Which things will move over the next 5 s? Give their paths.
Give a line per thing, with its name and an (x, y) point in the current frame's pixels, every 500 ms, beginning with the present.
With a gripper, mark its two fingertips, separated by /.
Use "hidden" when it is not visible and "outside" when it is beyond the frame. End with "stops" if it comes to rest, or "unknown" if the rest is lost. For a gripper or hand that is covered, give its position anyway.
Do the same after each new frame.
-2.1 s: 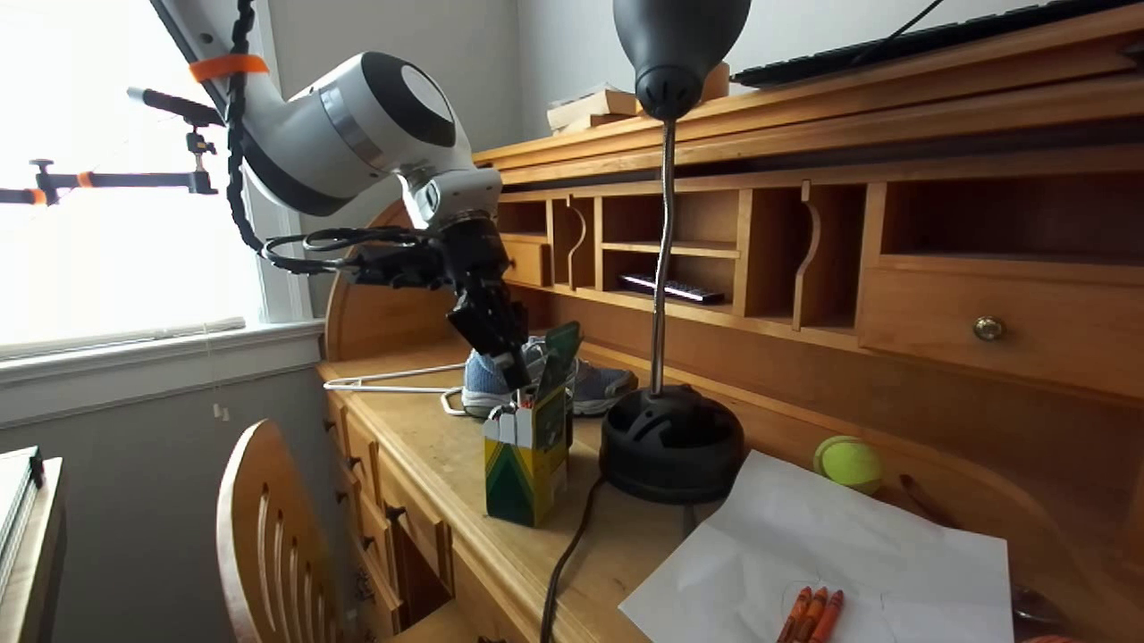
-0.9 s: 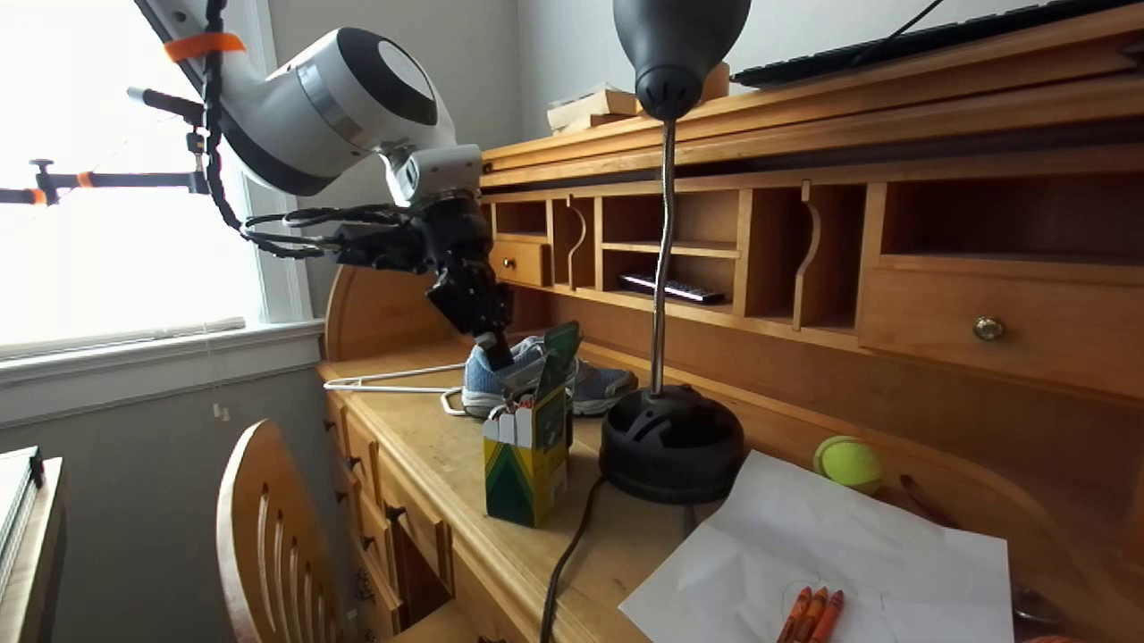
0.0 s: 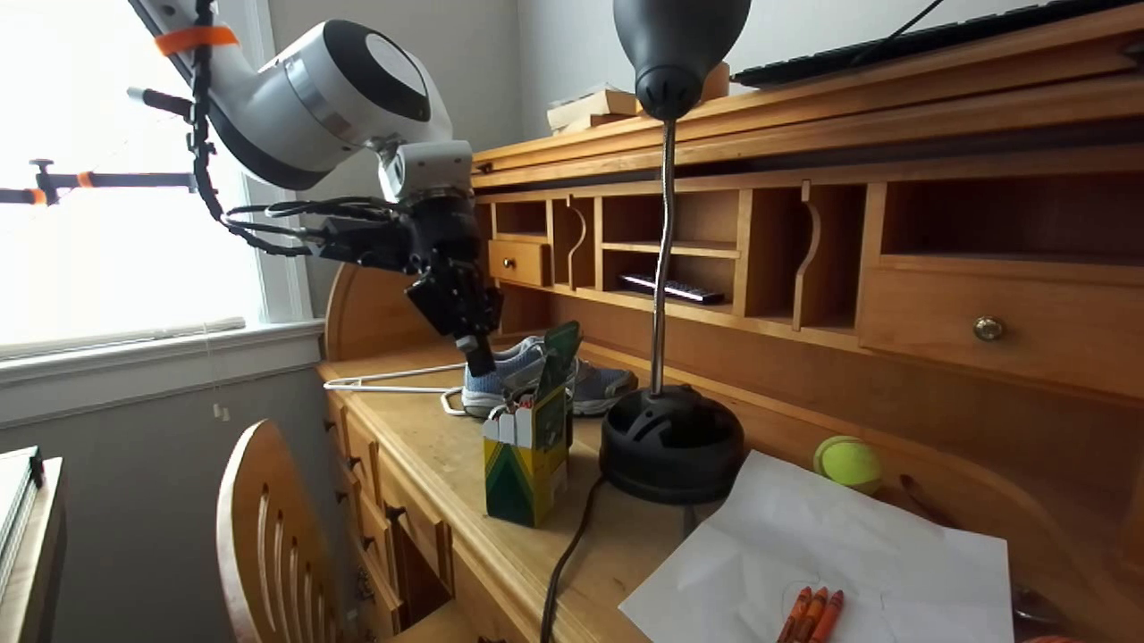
gripper: (487, 373)/(488, 373) (490, 380)/(491, 380) (500, 383)/(500, 383) (507, 392)/(507, 391) (514, 398)/(515, 398) (510, 413)/(511, 413) (518, 396)/(518, 396) (516, 381)/(517, 381) (515, 367)/(515, 367) (500, 375)/(500, 375) (501, 379)/(501, 379)

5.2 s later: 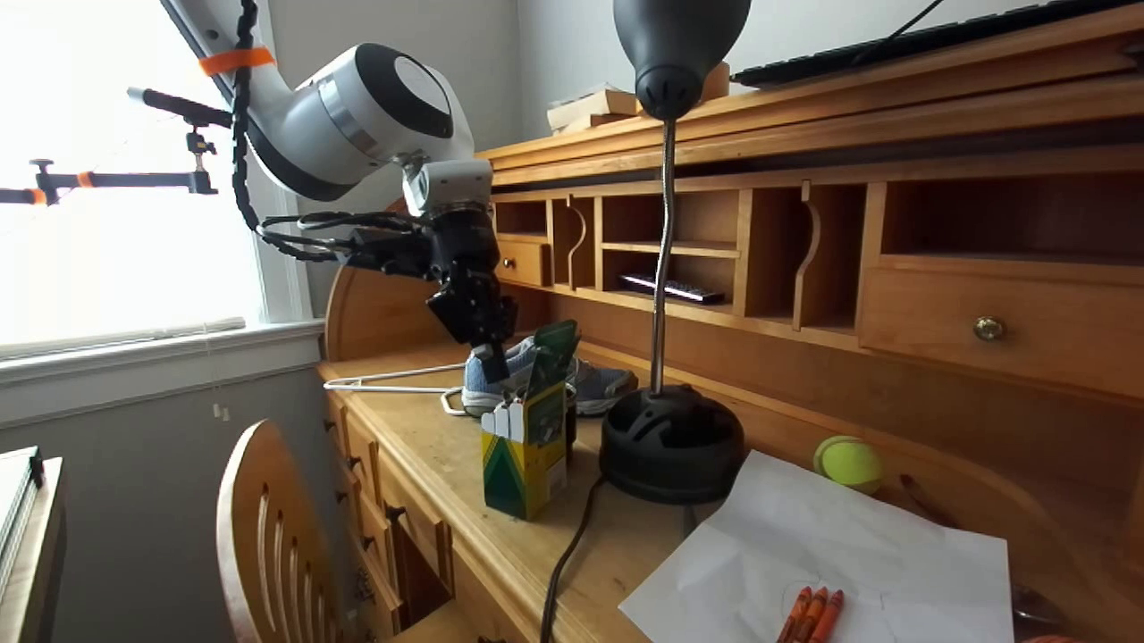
gripper: (501, 380)/(502, 380) (500, 386)/(501, 386) (501, 393)/(501, 393) (504, 404)/(505, 404) (511, 404)/(512, 404) (513, 387)/(513, 387) (515, 376)/(515, 376) (515, 375)/(515, 375) (513, 376)/(513, 376) (507, 376)/(507, 376) (502, 378)/(502, 378)

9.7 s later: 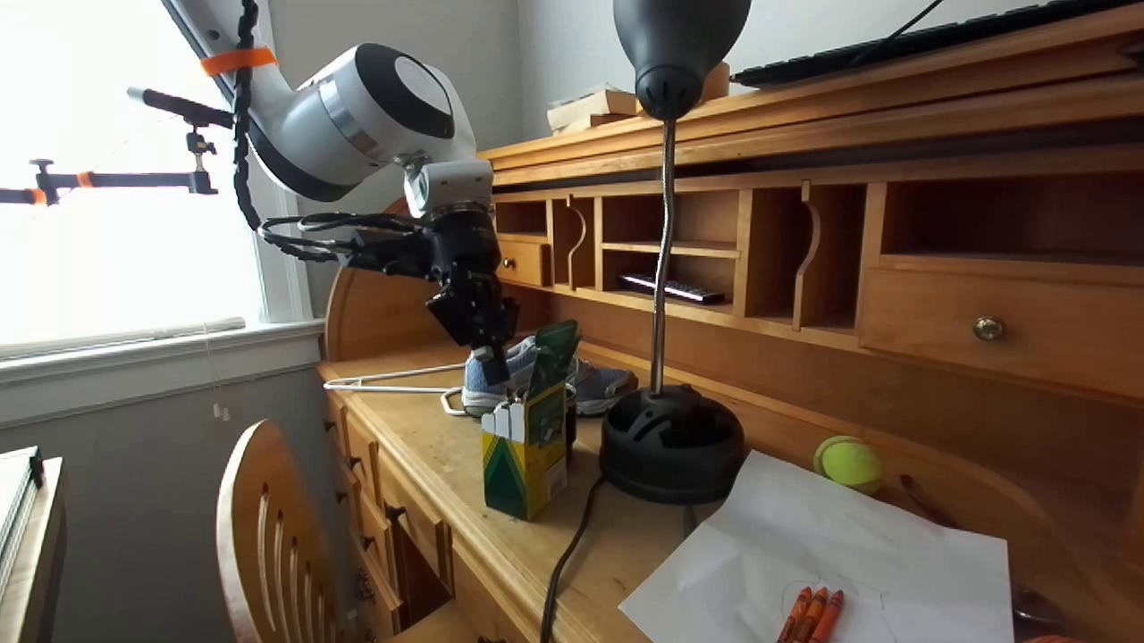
gripper: (502, 382)/(502, 382) (507, 387)/(507, 387) (513, 393)/(513, 393) (515, 404)/(515, 404) (516, 403)/(517, 403) (507, 398)/(525, 393) (521, 376)/(522, 376) (516, 373)/(516, 373) (507, 381)/(507, 381) stops

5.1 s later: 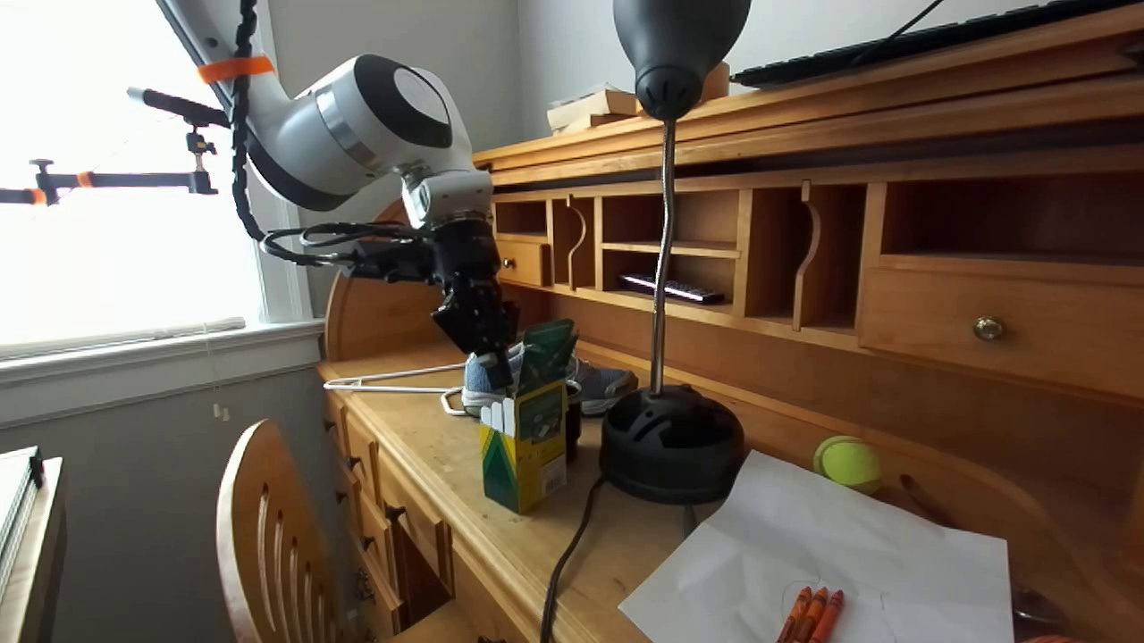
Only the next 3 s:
gripper: (505, 387)/(506, 387) (507, 392)/(508, 392) (515, 396)/(515, 396) (521, 392)/(521, 392) (515, 360)/(515, 360) (483, 317)/(493, 315) (450, 289)/(457, 290)

